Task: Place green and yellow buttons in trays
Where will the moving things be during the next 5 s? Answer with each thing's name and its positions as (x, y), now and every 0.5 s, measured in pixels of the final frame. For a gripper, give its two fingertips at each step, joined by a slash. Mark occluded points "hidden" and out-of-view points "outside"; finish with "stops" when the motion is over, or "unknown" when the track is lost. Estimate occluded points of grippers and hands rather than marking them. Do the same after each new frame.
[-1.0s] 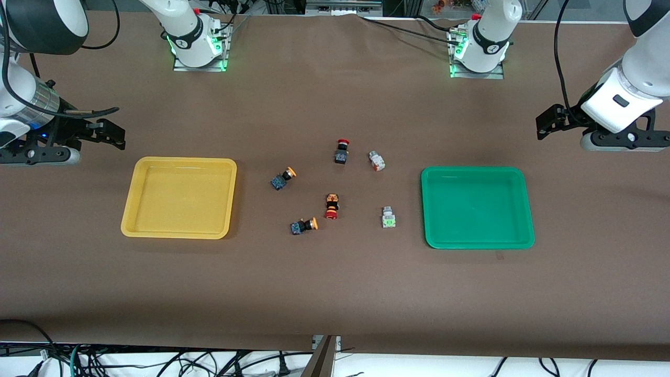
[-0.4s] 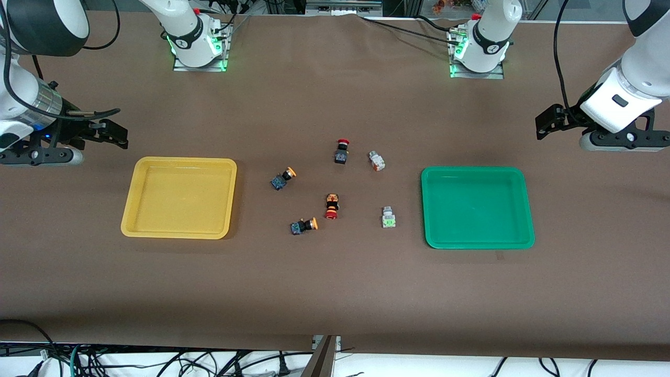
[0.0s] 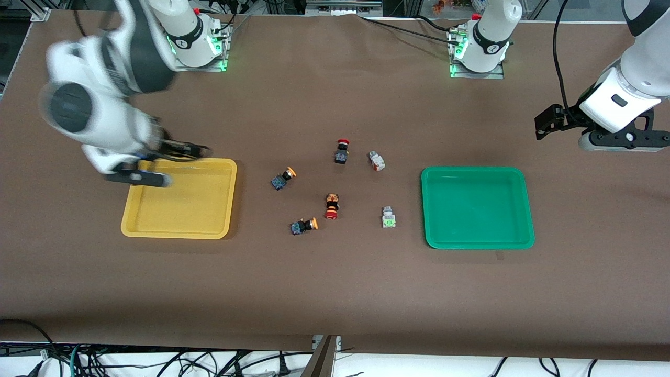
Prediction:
yellow-capped black button: (283, 178) (283, 178) (283, 178) (283, 178) (283, 178) hidden hidden (191, 180) hidden (191, 180) (191, 180)
white and green button: (388, 217) (388, 217) (388, 217) (388, 217) hidden hidden hidden hidden (466, 207) stops
robot's left gripper: (538, 136)/(580, 137) (488, 139)/(526, 145) (428, 188)/(460, 197) (384, 219)/(412, 225) (374, 219)/(400, 225) (382, 223)/(394, 226) (438, 208)/(451, 213) (448, 203)/(469, 213) (387, 170)/(417, 171) (365, 164)/(390, 159) (367, 163)/(380, 161)
robot's right gripper: (159, 152)/(193, 157) (241, 157)/(266, 172) (272, 168)/(287, 190) (280, 171)/(291, 188) (267, 175)/(274, 185) (202, 173)/(212, 182) (179, 172)/(191, 178) (174, 174)/(198, 187) (218, 191)/(240, 211) (279, 215)/(286, 241) (291, 221)/(294, 247)

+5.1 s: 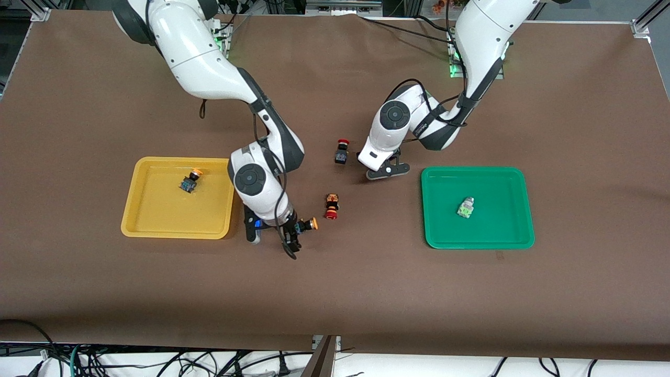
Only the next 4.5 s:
yellow-capped black button: (304, 225) (304, 225) (291, 221) (254, 205) (224, 187) (211, 192) (213, 196) stops
robot's left gripper: (368, 163)/(378, 162) (408, 168)/(418, 167) (478, 193)/(489, 194) (491, 203)/(510, 206) (467, 182)/(502, 185) (502, 165)/(544, 167) (541, 151)/(580, 153) stops
robot's right gripper: (294, 221)/(298, 247) (299, 222)/(303, 246) (282, 224)/(285, 236) (238, 208)/(243, 219) (214, 188)/(222, 198) (202, 196)/(210, 206) (202, 195)/(218, 214) (160, 192)/(183, 214) (92, 163)/(124, 180) unknown

